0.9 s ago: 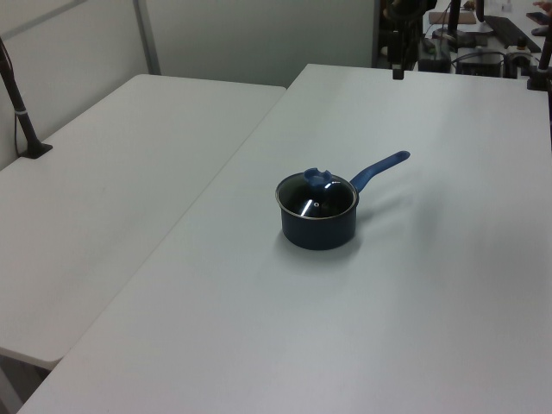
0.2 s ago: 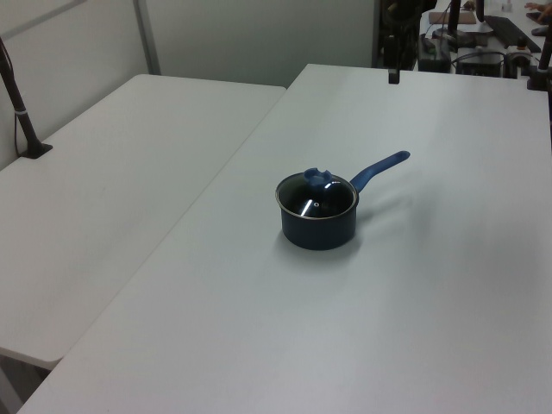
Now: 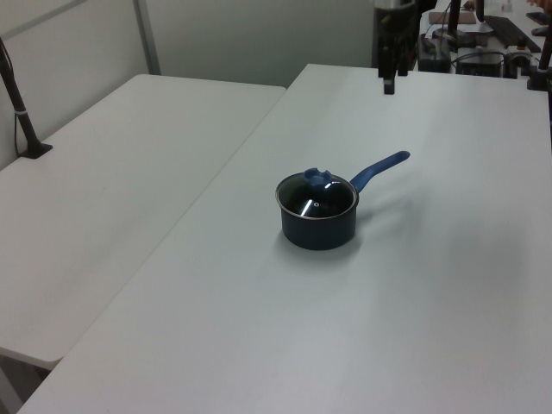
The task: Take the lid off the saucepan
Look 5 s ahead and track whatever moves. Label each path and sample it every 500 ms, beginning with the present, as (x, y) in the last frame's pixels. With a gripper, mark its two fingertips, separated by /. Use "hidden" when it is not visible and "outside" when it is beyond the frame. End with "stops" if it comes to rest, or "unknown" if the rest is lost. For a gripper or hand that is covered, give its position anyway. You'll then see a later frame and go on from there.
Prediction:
glass lid with blue knob: (317, 193) (317, 193) (317, 193) (317, 192) (320, 189) (330, 175) (352, 145) (372, 140) (383, 151) (386, 156) (386, 156)
gripper: (403, 76)/(390, 93) (355, 106)/(345, 125) (331, 150)/(324, 171) (317, 170)/(309, 191) (314, 173)/(308, 188) (330, 156)/(326, 171) (352, 119)/(348, 133) (371, 123)/(367, 136) (386, 135)/(381, 148) (388, 138)/(383, 153) (381, 103)/(369, 123)

